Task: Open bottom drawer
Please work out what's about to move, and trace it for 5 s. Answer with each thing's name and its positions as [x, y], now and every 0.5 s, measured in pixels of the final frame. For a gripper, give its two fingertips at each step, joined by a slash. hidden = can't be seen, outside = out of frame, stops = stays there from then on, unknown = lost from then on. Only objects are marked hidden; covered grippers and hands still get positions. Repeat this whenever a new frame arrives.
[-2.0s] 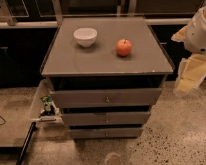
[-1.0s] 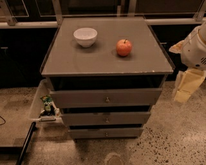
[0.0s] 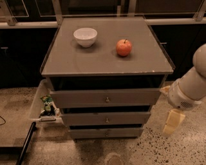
robot gripper with yellow fingers: [160, 90]/[165, 136] [157, 102]/[162, 145] [155, 105]/[161, 149] [148, 112]/[152, 150] [142, 117]/[146, 152] [140, 121]/[144, 154] [141, 122]/[144, 154] [138, 125]/[141, 155] [135, 127]/[138, 157] [133, 128]/[136, 158] [132, 127]/[135, 156]

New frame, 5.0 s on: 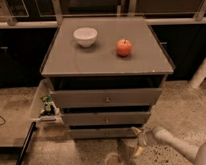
robot gripper with yellow fingers: [132, 127]/[135, 156] [130, 125]/[133, 153] [127, 125]/[130, 151] [125, 125]/[128, 149] [124, 125]/[127, 146] [124, 125]/[126, 146] [125, 125]/[127, 147] [123, 126]/[124, 141] [122, 128]/[123, 136] [122, 130]/[123, 138] [123, 130]/[123, 139]

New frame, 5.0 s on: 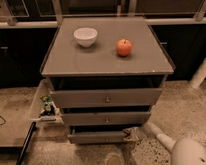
grey wooden drawer with brass knob: [105, 130] [105, 130] [105, 131] [105, 132] [106, 135] stops
robot gripper with yellow fingers: [123, 130]/[123, 139] [122, 131]/[124, 142] [123, 128]/[126, 149] [123, 134]/[124, 145] [124, 142]/[125, 144] [126, 147]/[126, 149] [126, 149]/[127, 150] [125, 141]/[129, 159] [125, 134]/[133, 164] [124, 132]/[131, 161] [124, 131]/[130, 159]

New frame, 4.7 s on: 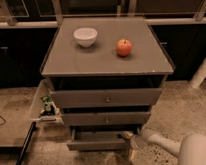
grey wooden drawer with brass knob: [106, 135] [106, 135] [106, 135] [106, 136] [106, 137] [106, 138] [106, 140] [106, 140] [106, 141] [106, 143] [106, 145]
robot gripper with yellow fingers: [124, 132]/[130, 160] [123, 131]/[130, 159] [123, 134]/[127, 155] [123, 137]/[125, 149] [123, 140]/[124, 149] [124, 141]/[125, 151] [125, 143]/[125, 153] [125, 143]/[127, 156] [126, 141]/[132, 164] [126, 146]/[128, 161] [126, 149]/[128, 159]

